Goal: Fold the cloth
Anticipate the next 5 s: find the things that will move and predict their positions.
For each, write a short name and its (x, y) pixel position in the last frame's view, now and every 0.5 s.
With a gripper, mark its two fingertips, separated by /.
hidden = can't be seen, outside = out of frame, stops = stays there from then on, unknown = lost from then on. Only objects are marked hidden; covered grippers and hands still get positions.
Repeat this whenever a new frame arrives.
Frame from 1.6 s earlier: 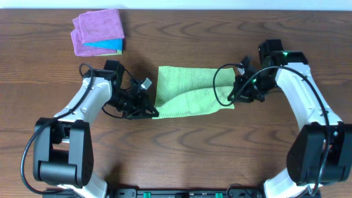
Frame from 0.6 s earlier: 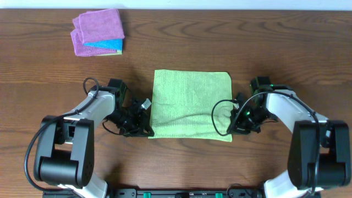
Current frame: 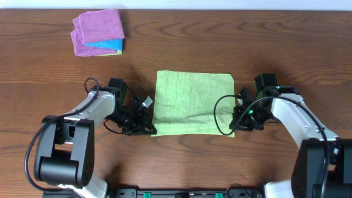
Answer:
green cloth: (194, 103) (195, 98) (197, 92) (198, 86) (200, 84) (202, 82) (202, 81) stops
robot's left gripper: (156, 133)/(157, 133) (161, 109)/(161, 109) (159, 91)/(159, 91) (163, 85)/(163, 85) (166, 83)/(167, 83) (168, 83)/(168, 83) (166, 83)/(167, 83) (166, 84)/(171, 82) (160, 90)/(168, 88) (162, 82)/(163, 82) (174, 80)/(175, 80)
robot's right gripper: (230, 126)/(230, 126) (231, 113)/(231, 113) (231, 93)/(231, 93) (234, 80)/(234, 80) (234, 74)/(234, 74) (233, 72)/(233, 72) (231, 67)/(236, 68) (230, 64)/(238, 66) (234, 65)/(242, 68) (235, 67)/(248, 73) (245, 67)/(255, 78)

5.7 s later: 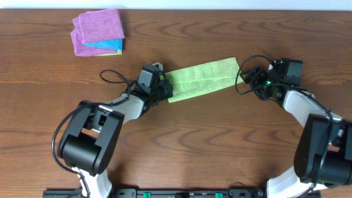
green cloth: (203, 79) (203, 79) (202, 79) (200, 80) (195, 80) (190, 83) (186, 83) (182, 83) (180, 84) stops
robot's left gripper: (171, 88)/(172, 88) (173, 86)/(174, 85) (173, 86)/(174, 85) (173, 86)/(173, 86) (175, 82)/(175, 82) (174, 84)/(174, 84) (172, 81)/(172, 81) (162, 80)/(162, 79) (145, 72)/(145, 71) stops
robot's right gripper: (241, 74)/(250, 84) (238, 77)/(246, 88) (230, 69)/(236, 75) (228, 69)/(228, 69) (218, 67)/(218, 67) (208, 68)/(208, 68) (196, 74)/(196, 74) (188, 69)/(188, 69) (178, 77)/(178, 77) (171, 81)/(172, 81) (157, 85)/(165, 80)

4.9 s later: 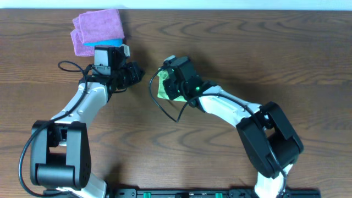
robot's left gripper: (144, 72)/(144, 71) (141, 68)/(141, 68) (140, 68)/(141, 68) (140, 68)/(141, 68) (140, 68)/(141, 68) (140, 68)/(141, 68) (140, 68)/(141, 68) (141, 68)/(142, 68) (139, 72)/(153, 66) (142, 74)/(157, 65) (144, 83)/(158, 72)
robot's right gripper: (161, 85)/(170, 80) (149, 85)/(158, 80) (157, 89)/(167, 85) (154, 97)/(164, 93) (148, 106)/(157, 101) (152, 90)/(162, 86) (153, 89)/(163, 86) (156, 76)/(167, 73) (159, 70)/(181, 65) (209, 63)/(235, 64) (245, 100)/(274, 101)

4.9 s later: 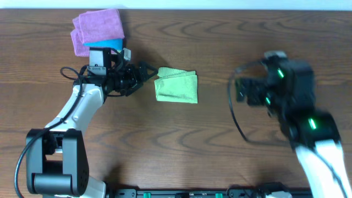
green cloth: (177, 86) (177, 86) (177, 86) (177, 86) (178, 85) (181, 84) (186, 82) (191, 81) (194, 81) (196, 73) (196, 55)
robot's left gripper: (144, 83)/(157, 71) (151, 89)/(165, 78) (151, 98)/(164, 86) (149, 101)/(160, 87) (149, 100)/(160, 86) (162, 97)/(173, 84) (169, 88)/(176, 81) (173, 87)/(179, 85) (178, 87)/(178, 87) (187, 75)/(187, 75) (192, 45)/(193, 45)
robot's right gripper: (238, 83)/(267, 84) (248, 126)/(277, 127) (249, 128)/(278, 129) stops

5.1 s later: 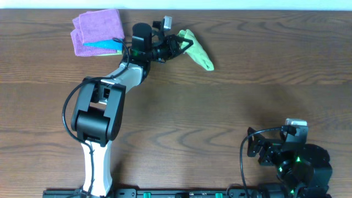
green cloth: (196, 50) (178, 28) (152, 13) (133, 7) (124, 11) (115, 14) (108, 18) (102, 22) (99, 25) (99, 27) (100, 29)
robot's left gripper: (192, 42)/(192, 42) (171, 19)/(171, 18) outside outside outside (100, 7)/(101, 7) (94, 19)/(94, 19) (87, 26)/(87, 26) (83, 29)/(84, 29) (77, 34)/(84, 26) (74, 34)/(82, 26)

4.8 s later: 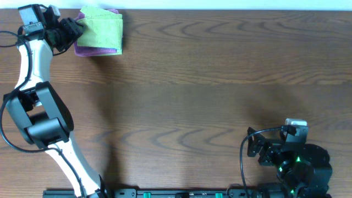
robot's left gripper: (77, 34)/(84, 26) (70, 35)/(78, 27) (65, 39)/(77, 28) (58, 31)/(79, 19) (77, 42)/(102, 33) (87, 47)/(110, 39) (69, 53)/(99, 48) (78, 94)/(108, 93) (86, 121)/(115, 122) (91, 129)/(119, 130) (87, 137)/(115, 137)

